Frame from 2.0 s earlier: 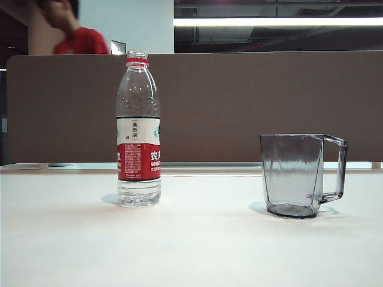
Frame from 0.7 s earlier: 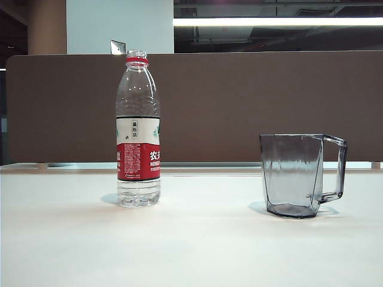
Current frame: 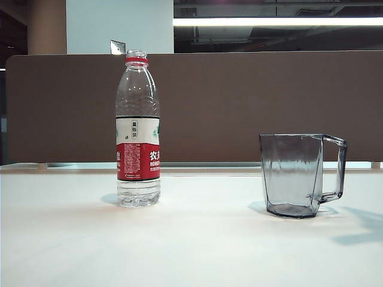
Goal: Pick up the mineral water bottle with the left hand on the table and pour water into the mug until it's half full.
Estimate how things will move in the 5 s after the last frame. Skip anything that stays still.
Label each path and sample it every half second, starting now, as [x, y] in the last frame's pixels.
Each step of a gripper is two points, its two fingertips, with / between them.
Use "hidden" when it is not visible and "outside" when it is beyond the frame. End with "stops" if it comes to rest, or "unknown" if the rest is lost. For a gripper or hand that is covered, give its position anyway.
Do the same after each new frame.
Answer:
clear water bottle with red label: [138, 130] [138, 130] [138, 130] [138, 130] [139, 130] [142, 130] [142, 130] [141, 130] [137, 130] [141, 130] [161, 129]
robot's left gripper: outside [71, 43]/[76, 40] [75, 87]/[115, 71] [97, 109]/[137, 95] [116, 119]/[154, 108] [129, 125]/[167, 115] [130, 143]/[168, 134] [138, 139]/[160, 134] [137, 139]/[160, 134] [138, 139]/[158, 134] [154, 136]/[173, 134]

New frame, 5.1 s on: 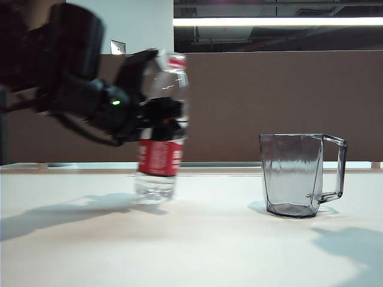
clear water bottle with red label: [164, 129] [211, 116] [237, 117] [236, 125] [237, 122] [234, 127] [232, 129] [233, 126] [233, 124] stops
robot's left gripper: [168, 133]/[188, 133] [209, 120]/[226, 125] [235, 119]/[248, 135] [234, 129]/[244, 148] [236, 118]/[243, 139] [233, 123]/[239, 145] [233, 120]/[237, 142] [234, 119]/[235, 142] [235, 116]/[235, 139] [235, 113]/[236, 136] [236, 112]/[235, 136]
robot's right gripper: outside [356, 1]/[356, 1] [358, 6]/[358, 6] [360, 2]/[360, 2] [362, 4]/[362, 4] stops

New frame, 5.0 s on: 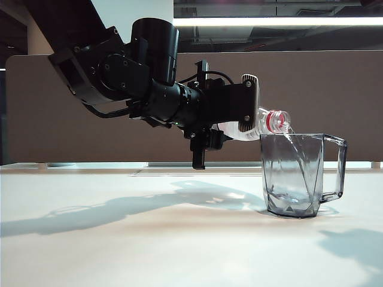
clear water bottle with red label: [233, 123] [233, 121] [233, 120] [232, 120] [232, 120] [232, 119] [231, 112] [218, 95] [161, 88] [114, 104] [105, 123]
robot's left gripper: [236, 112]/[235, 136] [236, 110]/[235, 134] [235, 110]/[235, 134] [235, 110]/[234, 134] [235, 109]/[234, 133] [235, 109]/[234, 133] [232, 110]/[237, 132] [219, 99]/[233, 111] [159, 96]/[177, 97] [114, 115]/[135, 113] [105, 135]/[126, 133]

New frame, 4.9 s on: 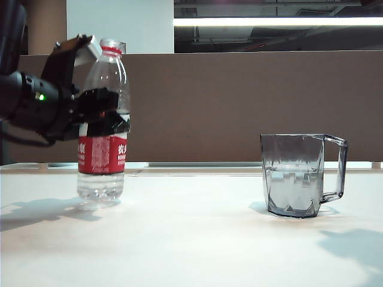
clear water bottle with red label: [105, 122] [106, 128] [104, 131] stops
robot's left gripper: [106, 128]/[126, 127] [106, 138]/[127, 136] [97, 140]/[136, 137] [95, 130]/[135, 126] [75, 121]/[117, 116] [53, 92]/[60, 90] [28, 62]/[30, 61] [10, 72]/[12, 72] [6, 114]/[8, 113] [4, 130]/[6, 130] [13, 75]/[15, 74]
robot's right gripper: [363, 5]/[363, 5] [363, 5]/[363, 5] [363, 5]/[363, 5] [363, 5]/[363, 5] [363, 5]/[363, 5] [363, 5]/[363, 5] [363, 4]/[363, 4] outside outside [378, 72]/[378, 72] [364, 128]/[364, 128]

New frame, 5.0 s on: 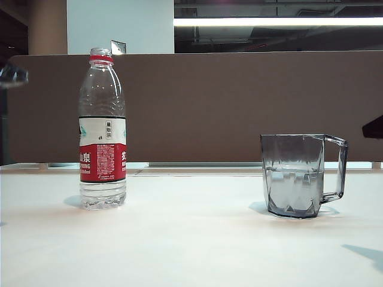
robot's left gripper: [14, 70]/[16, 69] outside outside outside outside stops
robot's right gripper: [364, 128]/[364, 128] [364, 127]/[364, 127] [364, 127]/[364, 127] [364, 127]/[364, 127] [364, 127]/[364, 127] [364, 127]/[364, 127] [372, 124]/[372, 124] outside outside outside outside

